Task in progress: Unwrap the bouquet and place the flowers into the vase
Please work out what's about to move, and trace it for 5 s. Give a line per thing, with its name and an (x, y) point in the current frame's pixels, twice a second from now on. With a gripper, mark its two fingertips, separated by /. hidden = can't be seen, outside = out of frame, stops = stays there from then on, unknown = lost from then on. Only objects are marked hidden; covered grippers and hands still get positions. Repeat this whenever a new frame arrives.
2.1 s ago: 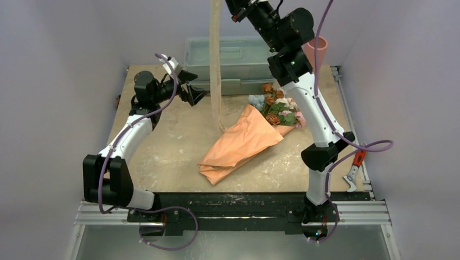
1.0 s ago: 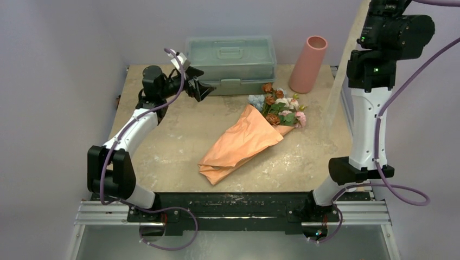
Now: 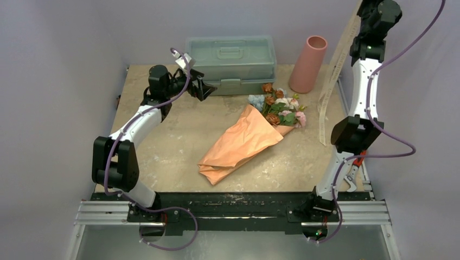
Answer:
cream ribbon: (334, 75) (328, 86) (323, 102) (320, 108) stops
peach and cream wrapping paper: (242, 144) (242, 144) (242, 144) (242, 144) (242, 144) (242, 144) (239, 141) (234, 138) (229, 138) (227, 141) (226, 139)
robot's left gripper: (204, 75)/(217, 87) (204, 77)/(216, 88) (219, 94)/(227, 108) (247, 123)/(250, 138) (264, 138)/(267, 155) (260, 141)/(260, 142) (233, 112)/(233, 112) (202, 106)/(202, 106) (194, 113)/(194, 113) (192, 119)/(192, 119) (191, 115)/(191, 115)
robot's right gripper: outside (359, 31)/(359, 31) (333, 77)/(333, 77) (323, 89)/(334, 87) (309, 93)/(323, 90) (301, 96)/(314, 94) (295, 97)/(308, 94) (288, 103)/(299, 99) (281, 128)/(290, 123) (277, 134)/(284, 130) (277, 126)/(281, 124)

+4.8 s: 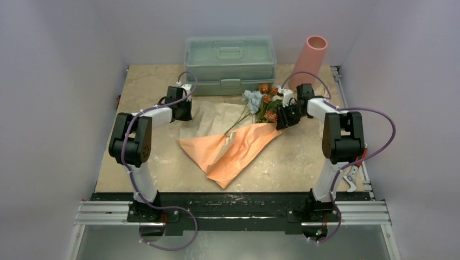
peach and cream wrapping paper: (226, 141) (226, 136) (226, 136) (226, 136) (227, 136) (229, 137) (231, 139) (234, 145) (239, 152) stops
robot's left gripper: (191, 118)/(191, 118) (184, 114)/(195, 115) (203, 100)/(217, 110) (218, 124)/(223, 128) (237, 132)/(237, 132) (255, 169)/(255, 169) (264, 164)/(255, 180) (231, 111)/(232, 127) (227, 126)/(227, 139) (226, 132)/(224, 136) (211, 139)/(210, 142)
robot's right gripper: (277, 128)/(282, 126) (276, 124)/(283, 121) (276, 116)/(285, 110) (274, 111)/(283, 105) (275, 112)/(285, 105) (270, 115)/(278, 108) (268, 142)/(271, 136) (276, 159)/(280, 148) (279, 164)/(283, 149) (276, 156)/(280, 140) (246, 145)/(249, 130)

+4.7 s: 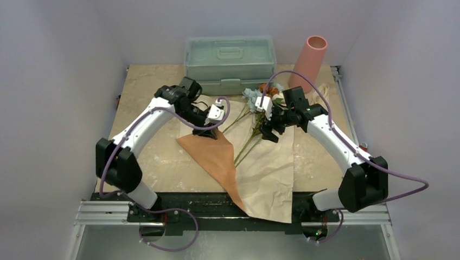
peach and cream wrapping paper: (240, 154) (239, 155) (238, 156) (236, 158) (231, 160) stops
orange rose stem: (259, 120) (259, 120) (259, 120) (259, 120) (259, 120) (259, 120) (259, 120) (258, 119) (258, 119) (259, 111) (263, 92)
robot's left gripper: (219, 136)/(218, 138) (205, 124)/(205, 136) (177, 81)/(189, 89) (174, 101)/(185, 103) (178, 130)/(187, 136) (194, 128)/(200, 136) (237, 130)/(242, 137) (253, 128)/(257, 132) (257, 131)/(258, 131) (255, 120)/(255, 120) (256, 105)/(257, 105)
robot's right gripper: (262, 138)/(266, 122) (231, 157)/(231, 143) (211, 166)/(210, 151) (208, 175)/(206, 160) (208, 172)/(206, 154) (234, 142)/(242, 127) (260, 125)/(272, 122) (267, 124)/(280, 123) (269, 125)/(281, 124) (267, 124)/(279, 122) (263, 114)/(273, 113)

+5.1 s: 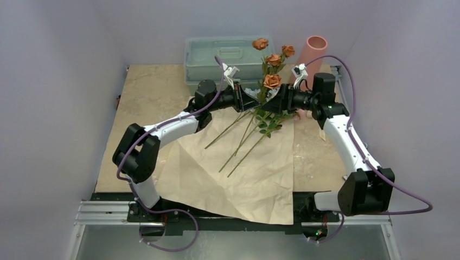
orange rose stem: (264, 86) (269, 85) (279, 74) (299, 47) (319, 19) (333, 14) (346, 9) (345, 8) (339, 7) (344, 3) (339, 8)
robot's left gripper: (261, 103)/(261, 103) (263, 102)/(263, 102) (265, 108)/(265, 108) (261, 104)/(263, 115) (234, 74)/(248, 88) (230, 79)/(245, 91) (231, 81)/(246, 92) stops
robot's right gripper: (262, 107)/(271, 106) (266, 98)/(268, 98) (267, 92)/(267, 92) (271, 79)/(271, 79) (318, 22)/(318, 22) outside outside outside outside outside outside

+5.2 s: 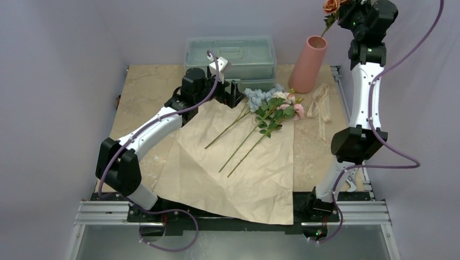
orange rose stem: (335, 11) (331, 24) (326, 36) stops
blue flower stem: (247, 110) (247, 110) (247, 110) (247, 110) (247, 110) (247, 110) (250, 105) (261, 88) (272, 70) (281, 59) (284, 60)
robot's left gripper: (230, 84)/(245, 95) (230, 90)/(245, 100) (226, 97)/(242, 106) (224, 103)/(239, 113) (235, 114)/(245, 123) (230, 117)/(237, 122) (234, 117)/(234, 117) (240, 99)/(240, 99) (244, 85)/(244, 85) (258, 85)/(258, 85) (261, 92)/(261, 92)
robot's right gripper: (343, 6)/(343, 6) (329, 26)/(331, 27) (327, 21)/(340, 26) (327, 25)/(344, 32) (316, 51)/(335, 56) (308, 63)/(327, 66) (308, 64)/(327, 66) (306, 64)/(325, 66) (292, 67)/(303, 69) (281, 70)/(282, 72) (283, 67)/(283, 67)

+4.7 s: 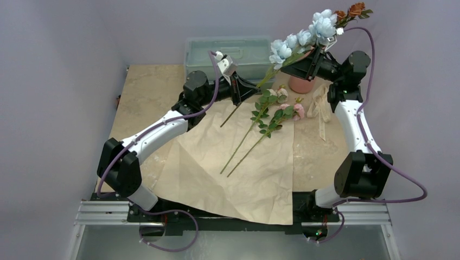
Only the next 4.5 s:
blue flower stem: (284, 59) (285, 60) (295, 44) (322, 11) (348, 3) (345, 11) (343, 14) (336, 20) (330, 24) (324, 27)
robot's left gripper: (260, 89)/(260, 89) (262, 93)/(262, 93) (248, 84)/(258, 97) (235, 77)/(249, 90) (234, 77)/(248, 89) (233, 77)/(248, 90) (233, 78)/(248, 91) (233, 81)/(248, 93) (234, 88)/(248, 99) (234, 91)/(248, 102)
robot's right gripper: (282, 69)/(282, 69) (283, 67)/(283, 67) (290, 51)/(290, 51) (330, 2)/(330, 2) outside (355, 3)/(355, 3) (351, 4)/(351, 4) (340, 16)/(340, 16) (327, 32)/(327, 32) (318, 35)/(331, 35)

